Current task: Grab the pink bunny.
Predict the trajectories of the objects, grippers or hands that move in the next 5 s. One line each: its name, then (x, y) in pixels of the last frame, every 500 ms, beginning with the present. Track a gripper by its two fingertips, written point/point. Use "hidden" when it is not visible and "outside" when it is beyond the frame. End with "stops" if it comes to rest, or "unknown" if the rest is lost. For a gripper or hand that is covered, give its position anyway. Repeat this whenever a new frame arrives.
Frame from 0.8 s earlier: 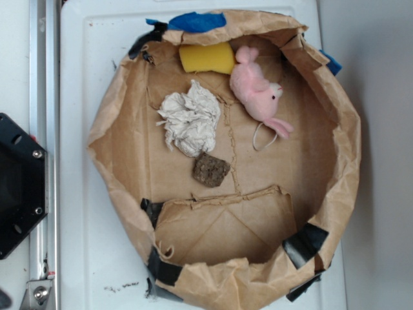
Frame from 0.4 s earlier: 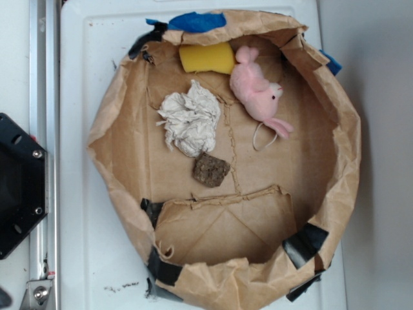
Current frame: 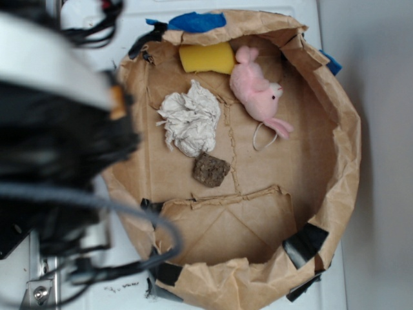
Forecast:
robot's right gripper: (76, 122)/(83, 222) (191, 126)/(177, 206) (214, 141)/(163, 203) (253, 84)/(198, 137) (310, 49)/(259, 95) (309, 49)/(258, 96) (312, 84)/(263, 127) (301, 118)/(248, 158) (280, 141)/(221, 179) (262, 155)/(208, 190) (255, 111)/(205, 150)

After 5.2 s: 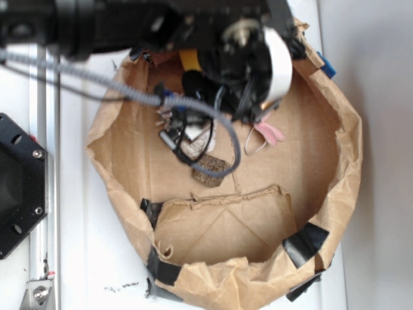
pink plush bunny: (253, 95) (253, 95) (253, 95) (253, 95) (253, 95) (253, 95) (253, 95) (253, 98) (254, 100) (248, 109) (277, 158)
robot's right gripper: (257, 90)/(207, 131) (257, 77)/(210, 117) (283, 71)/(236, 110) (294, 73)/(247, 112) (304, 85)/(259, 125) (302, 87)/(257, 127) (283, 96)/(238, 132) (282, 101)/(240, 135) (280, 101)/(246, 129) (274, 106)/(240, 134) (300, 136)/(262, 180)

